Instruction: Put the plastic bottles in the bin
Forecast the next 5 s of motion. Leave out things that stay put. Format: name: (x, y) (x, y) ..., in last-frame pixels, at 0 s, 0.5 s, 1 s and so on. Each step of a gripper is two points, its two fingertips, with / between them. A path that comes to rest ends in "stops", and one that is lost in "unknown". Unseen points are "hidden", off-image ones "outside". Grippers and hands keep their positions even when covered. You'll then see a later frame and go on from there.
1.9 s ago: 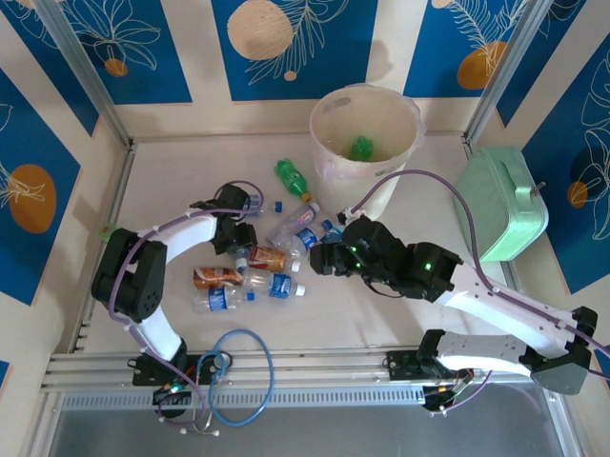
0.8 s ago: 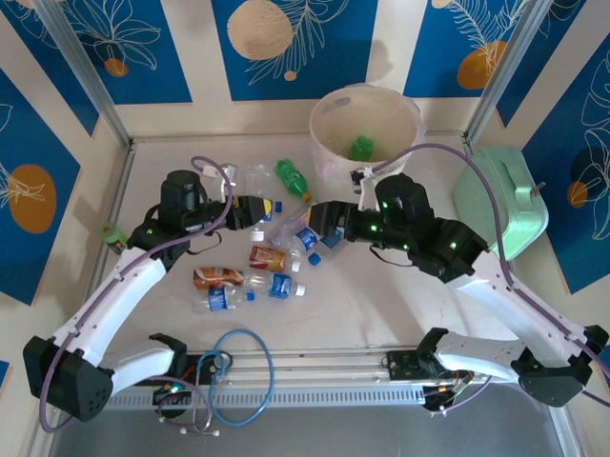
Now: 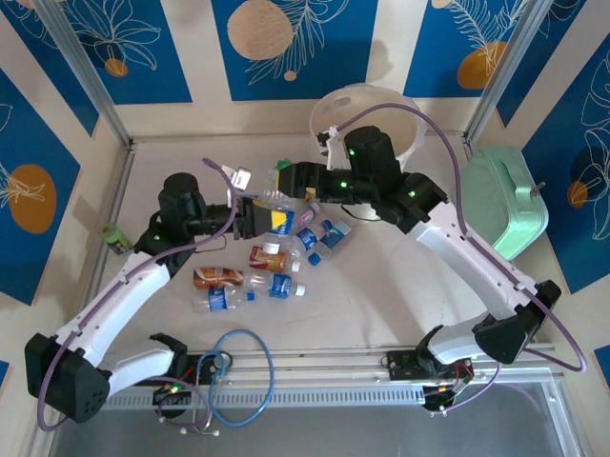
clear bottle with dark blue label and white cap: (280, 210) (283, 212) (282, 212) (315, 181) (348, 149) (381, 117) hidden hidden hidden hidden hidden
robot's left gripper: (281, 212)/(285, 216) (283, 214)/(285, 219) (283, 215)/(285, 220) (276, 210)/(283, 220) (254, 223)/(271, 230) (238, 237)/(262, 238) (232, 242)/(258, 240) (200, 257)/(233, 248) (185, 293)/(212, 269) (191, 314)/(211, 291) (198, 313)/(218, 287)
robot's right gripper: (279, 180)/(305, 183) (274, 181)/(297, 183) (271, 180)/(289, 182) (282, 171)/(298, 173) (362, 102)/(378, 110) (395, 89)/(410, 101) (388, 91)/(409, 106) (350, 152)/(374, 153) (310, 222)/(336, 215) stops

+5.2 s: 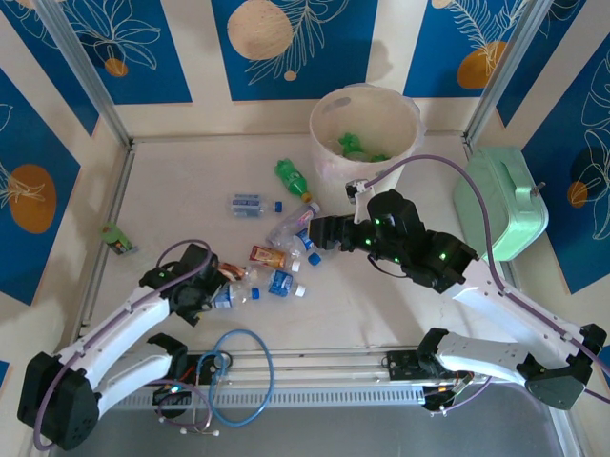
clear bottle with blue label and blue cap: (227, 296) (227, 296) (226, 296) (226, 296) (241, 267) (256, 238) (260, 237) (259, 237) (274, 217) (329, 129) (365, 114)
clear bottle with light blue label and white cap: (273, 281) (272, 282) (271, 282) (271, 283) (268, 288) (266, 293) (266, 297) stops
robot's left gripper: (200, 311)/(220, 285) (201, 311)/(222, 286) (203, 307)/(220, 287) (199, 297)/(213, 279) (211, 252)/(226, 237) (236, 227)/(249, 215) (242, 226)/(254, 214) (237, 229)/(257, 210) (217, 217)/(244, 200) (208, 233)/(238, 219) (214, 250)/(245, 239)
robot's right gripper: (312, 224)/(339, 219) (314, 227)/(341, 223) (317, 229)/(343, 225) (316, 233)/(342, 229) (286, 258)/(306, 252) (275, 266)/(292, 259) (277, 262)/(287, 258) (278, 261)/(285, 258) (298, 228)/(305, 226) (347, 154)/(355, 155) (378, 133)/(385, 136)

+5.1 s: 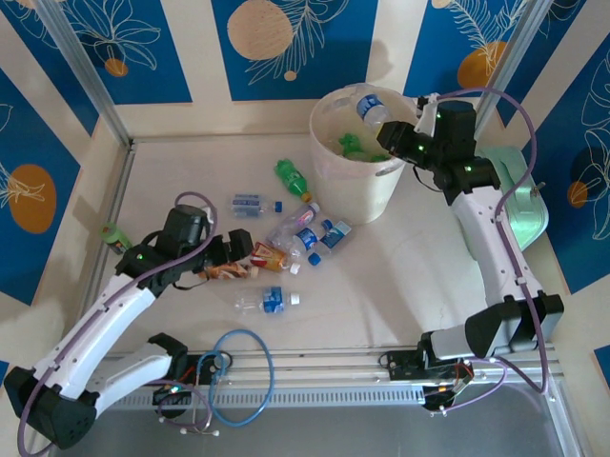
brown coffee bottle: (225, 270) (225, 272) (225, 272) (225, 271) (226, 266) (225, 266) (222, 270) (223, 254) (236, 236) (249, 222) (258, 225)
robot's left gripper: (217, 252)/(248, 243) (224, 258)/(258, 254) (201, 270)/(234, 255) (201, 292)/(223, 264) (203, 278)/(223, 250) (203, 276)/(225, 251) (204, 271)/(221, 255) (204, 251)/(218, 238) (220, 232)/(231, 218) (235, 216)/(243, 203) (251, 220)/(257, 208)
robot's right gripper: (381, 132)/(388, 136) (376, 120)/(397, 130) (325, 194)/(348, 188) (298, 242)/(323, 231) (290, 252)/(314, 241) (291, 253)/(316, 242) (293, 252)/(317, 242) (292, 253)/(316, 244) (280, 260)/(302, 251) (268, 262)/(290, 256) (268, 256)/(289, 252)

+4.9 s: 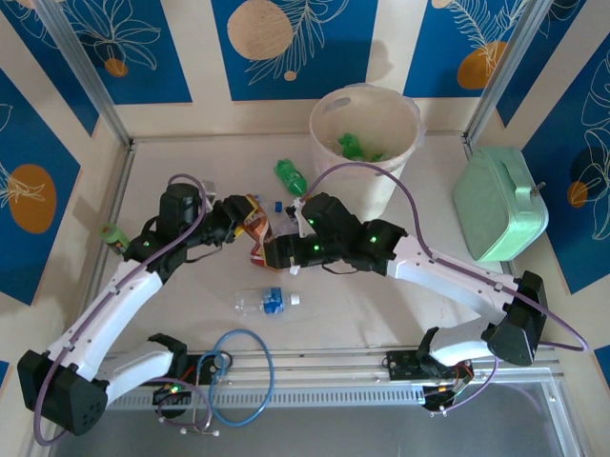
brown coffee bottle: (257, 225) (262, 225) (265, 224) (301, 192) (337, 159) (367, 114) (365, 119) (348, 145) hidden hidden hidden
robot's left gripper: (248, 219)/(255, 208) (256, 221)/(262, 209) (252, 227)/(266, 203) (213, 211)/(241, 196) (216, 235)/(250, 233) (226, 250)/(260, 254) (224, 255)/(258, 258) (224, 261)/(258, 264) (235, 269)/(269, 274) (225, 300)/(257, 285) (240, 322)/(268, 298)
robot's right gripper: (268, 256)/(289, 252) (273, 254)/(286, 252) (276, 253)/(285, 251) (297, 241)/(306, 240) (334, 209)/(343, 210) (363, 152)/(371, 156) (370, 126)/(383, 134) (366, 137)/(383, 147) (337, 212)/(355, 213) (342, 232)/(361, 233) (344, 232)/(363, 233)

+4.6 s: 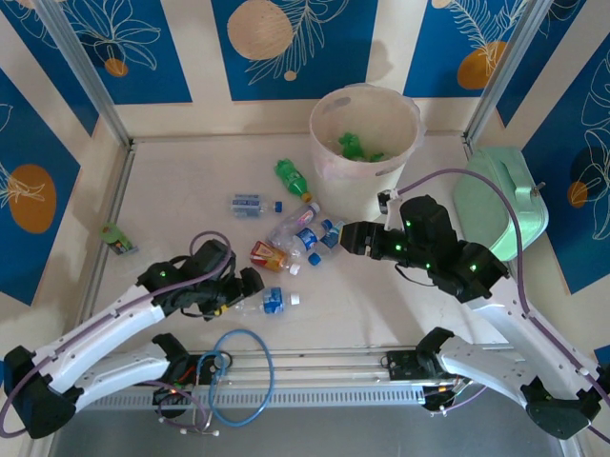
clear bottle with light blue label and white cap: (266, 301) (267, 296) (269, 291) (267, 290) (260, 291) (258, 263) (266, 238) (269, 232) (268, 231) (268, 231) (300, 181)
robot's left gripper: (227, 306)/(258, 288) (242, 320)/(269, 296) (248, 301)/(275, 278) (241, 294)/(267, 277) (246, 289)/(264, 279) (247, 254)/(264, 242) (263, 216)/(275, 206) (265, 216)/(275, 205) (264, 215)/(272, 203) (255, 224)/(272, 202) (225, 225)/(253, 209)
robot's right gripper: (342, 232)/(361, 233) (345, 232)/(364, 233) (345, 232)/(364, 234) (344, 233)/(363, 234) (347, 235)/(366, 236) (322, 245)/(339, 244) (277, 266)/(296, 259) (273, 262)/(291, 256) (277, 260)/(287, 258) (278, 260)/(286, 258) (308, 216)/(316, 215)

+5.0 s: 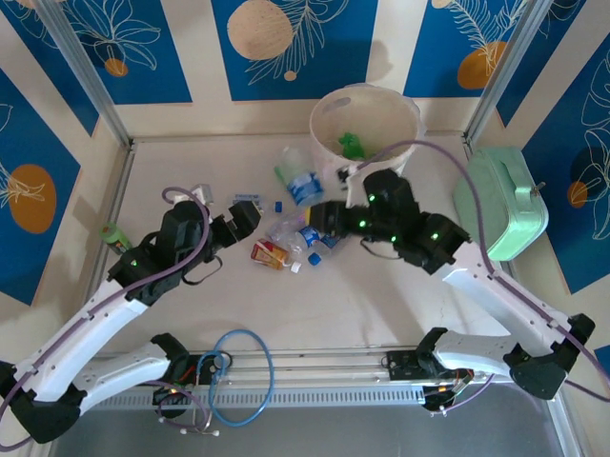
clear bottle with light blue label and white cap: (300, 181) (342, 119) (350, 106) (348, 150) (355, 149) stops
green bottle with yellow cap: (293, 179) (293, 179) (293, 179) (293, 179) (293, 179) (293, 179) (293, 179) (293, 179) (290, 181) (281, 188) (273, 192)
robot's left gripper: (225, 225)/(253, 209) (220, 244)/(251, 229) (220, 245)/(250, 231) (219, 247)/(250, 232) (214, 243)/(247, 230) (219, 241)/(247, 219) (245, 181)/(268, 163) (273, 170)/(294, 155) (273, 183)/(294, 168) (270, 187)/(285, 179) (258, 174)/(274, 165)
robot's right gripper: (309, 213)/(317, 213) (345, 143)/(353, 146) (349, 133)/(357, 137) (344, 130)/(361, 138) (342, 169)/(359, 171) (320, 246)/(338, 241) (313, 265)/(332, 259) (309, 274)/(328, 269) (308, 271)/(327, 267) (308, 267)/(327, 263) (310, 261)/(329, 258)

